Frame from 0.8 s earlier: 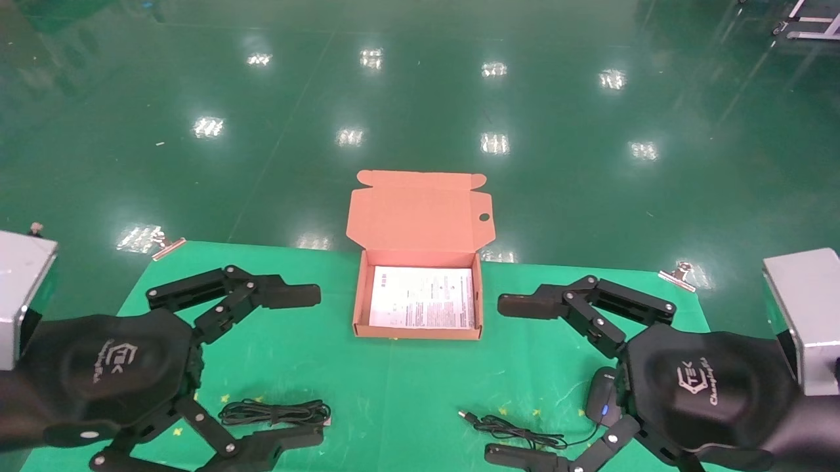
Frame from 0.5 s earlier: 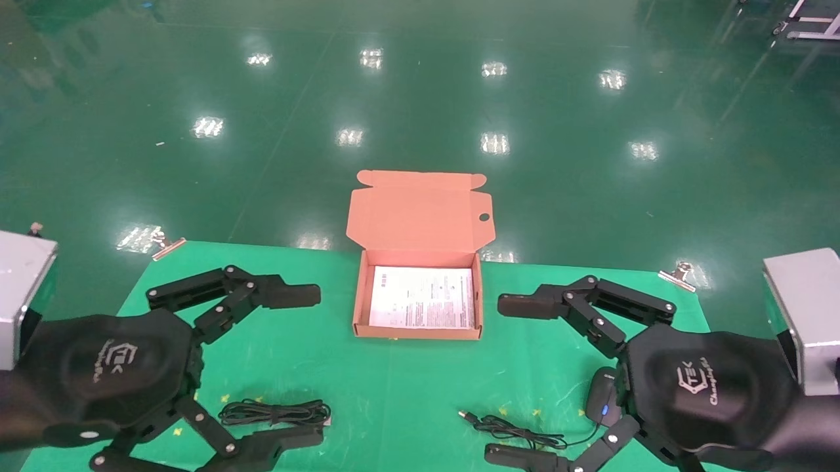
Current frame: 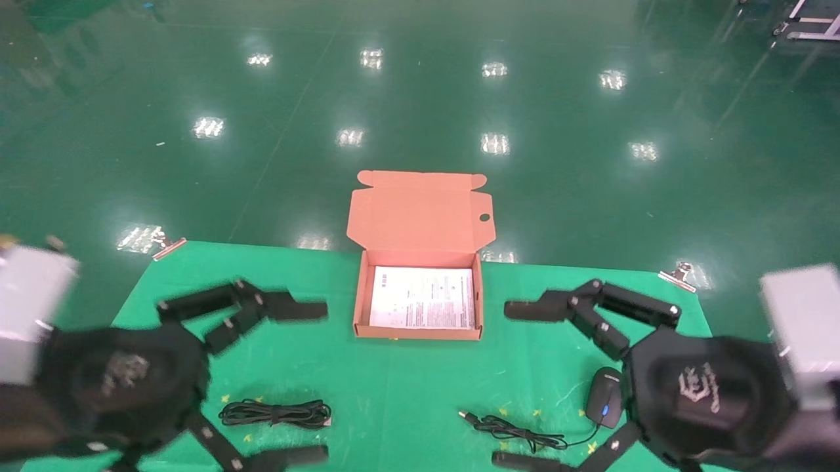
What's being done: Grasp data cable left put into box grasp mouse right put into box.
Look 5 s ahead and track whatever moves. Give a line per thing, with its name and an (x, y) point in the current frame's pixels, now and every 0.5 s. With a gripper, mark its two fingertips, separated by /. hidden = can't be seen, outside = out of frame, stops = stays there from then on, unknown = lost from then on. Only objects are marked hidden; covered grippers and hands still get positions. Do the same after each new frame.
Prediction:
black coiled data cable: (274, 413) (274, 413) (274, 413) (274, 413) (274, 413) (274, 413) (274, 413) (274, 413) (275, 413) (274, 405) (285, 325)
black wired mouse: (605, 396) (605, 396) (605, 396) (605, 396) (605, 396) (605, 396) (605, 396) (605, 396) (605, 396) (603, 395) (546, 319)
robot's left gripper: (320, 446)/(323, 337) outside/(332, 395) outside/(307, 406) (271, 461)/(283, 403) (273, 450)/(275, 398) (273, 447)/(273, 397) (267, 446)/(269, 396) (269, 441)/(270, 400) (272, 433)/(272, 410) (270, 414)/(270, 406) (267, 304)/(267, 298)
robot's right gripper: (511, 455)/(514, 346) outside/(523, 403) outside/(548, 411) (572, 468)/(543, 411) (546, 462)/(524, 407) (539, 458)/(519, 405) (543, 455)/(525, 405) (540, 450)/(526, 409) (535, 440)/(527, 419) (535, 411)/(533, 405) (524, 248)/(524, 245)

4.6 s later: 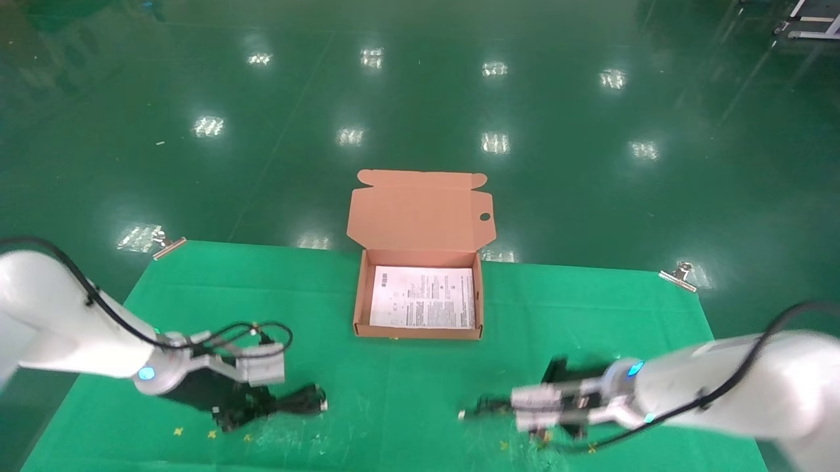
black coiled data cable: (273, 403) (288, 306) (303, 209) (294, 165) (249, 200) (242, 205) (243, 205) (282, 219) (331, 237) (380, 255) (395, 268)
black wired mouse: (602, 395) (532, 300) (461, 206) (418, 169) (415, 218) (415, 272) (400, 306) (399, 313) stops
robot's left gripper: (267, 401)/(267, 394) (273, 276)/(273, 269) (297, 179)/(296, 173) (278, 183)/(277, 176) (237, 214)/(236, 208) (226, 219)/(225, 213) (226, 219)/(224, 213) (226, 220)/(225, 214) (286, 237)/(286, 232) (370, 260)/(370, 255) (404, 276)/(404, 270)
robot's right gripper: (537, 391)/(536, 387) (509, 209)/(509, 205) (429, 84)/(429, 80) (413, 95)/(414, 91) (399, 169)/(400, 166) (381, 220)/(381, 217) (400, 264)/(401, 261) (423, 283)/(425, 280) (454, 262)/(459, 251) (525, 242)/(540, 212) (545, 243)/(568, 199)

